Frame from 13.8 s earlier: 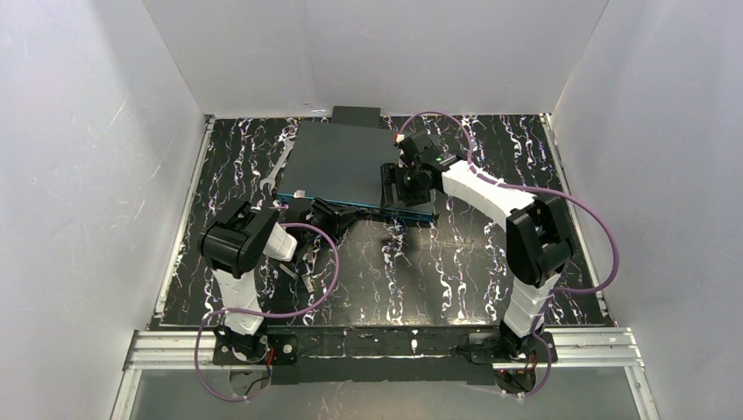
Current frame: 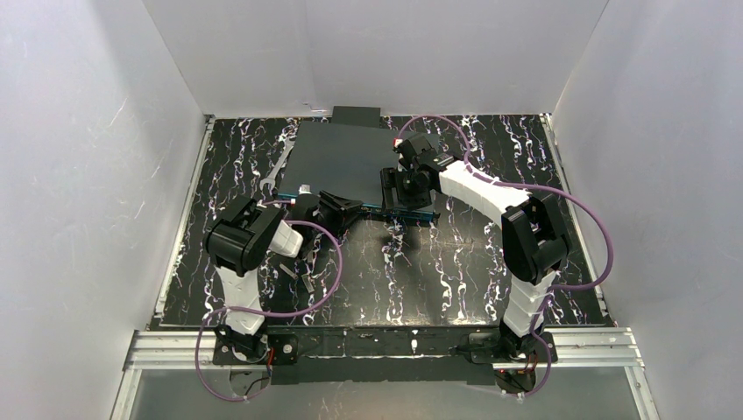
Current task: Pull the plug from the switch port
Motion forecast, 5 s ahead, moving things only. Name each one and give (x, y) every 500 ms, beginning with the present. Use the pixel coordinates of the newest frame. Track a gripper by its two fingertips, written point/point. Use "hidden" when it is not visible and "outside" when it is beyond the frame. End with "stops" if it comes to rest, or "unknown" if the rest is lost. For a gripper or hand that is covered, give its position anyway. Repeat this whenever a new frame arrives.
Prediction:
left gripper: (363, 205)/(361, 213) (359, 204)/(356, 212) (355, 208)/(351, 214) (357, 211)/(353, 216) (359, 213)/(354, 218) (357, 213)/(352, 217) (354, 210)/(349, 216) (347, 205)/(343, 215) (330, 194)/(332, 215) (313, 182)/(321, 215) (300, 175)/(317, 210)
right gripper: (384, 171)/(387, 209) (384, 171)/(387, 209) (384, 171)/(387, 209) (384, 171)/(387, 209) (384, 171)/(387, 209) (384, 171)/(387, 209) (384, 171)/(387, 209) (381, 174)/(384, 211) (370, 184)/(375, 217) (359, 195)/(366, 224) (354, 207)/(361, 231)

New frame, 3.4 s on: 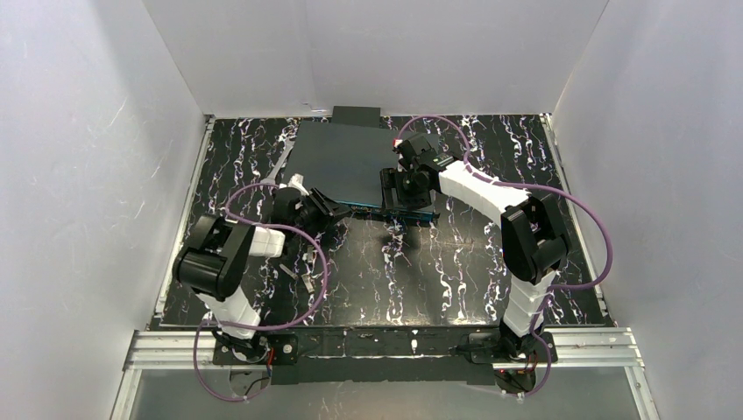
left gripper: (352, 209)/(346, 215) (335, 197)/(335, 215) (318, 186)/(324, 215) (303, 176)/(317, 212) (291, 172)/(318, 204) (300, 185)/(317, 214) (317, 205)/(314, 230) (329, 215)/(317, 237) (338, 214)/(328, 234) (347, 214)/(340, 230) (353, 216)/(349, 226)
right gripper: (384, 171)/(387, 209) (373, 181)/(378, 215) (362, 192)/(368, 222) (354, 204)/(362, 229) (354, 217)/(359, 238) (354, 219)/(359, 238) (354, 218)/(359, 236) (359, 202)/(362, 220) (371, 177)/(371, 202) (381, 171)/(379, 194) (387, 188)/(385, 199)

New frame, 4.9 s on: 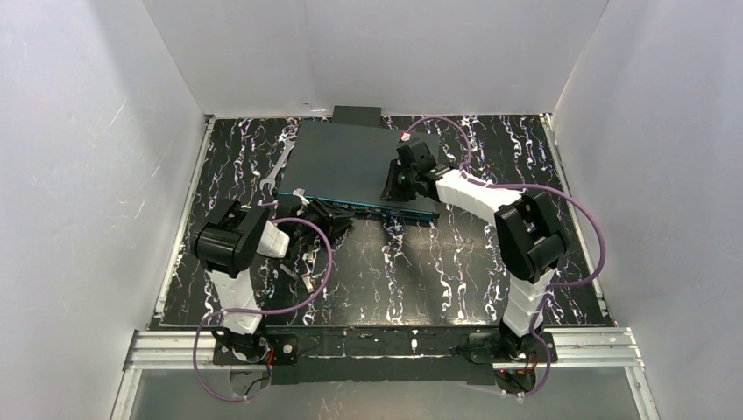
left gripper: (353, 216)/(349, 226) (351, 214)/(347, 222) (347, 201)/(341, 210) (359, 210)/(353, 221) (360, 217)/(357, 226) (355, 214)/(352, 219) (356, 212)/(353, 217) (355, 212)/(351, 216) (352, 211)/(349, 216) (354, 212)/(350, 217) (358, 213)/(355, 218)

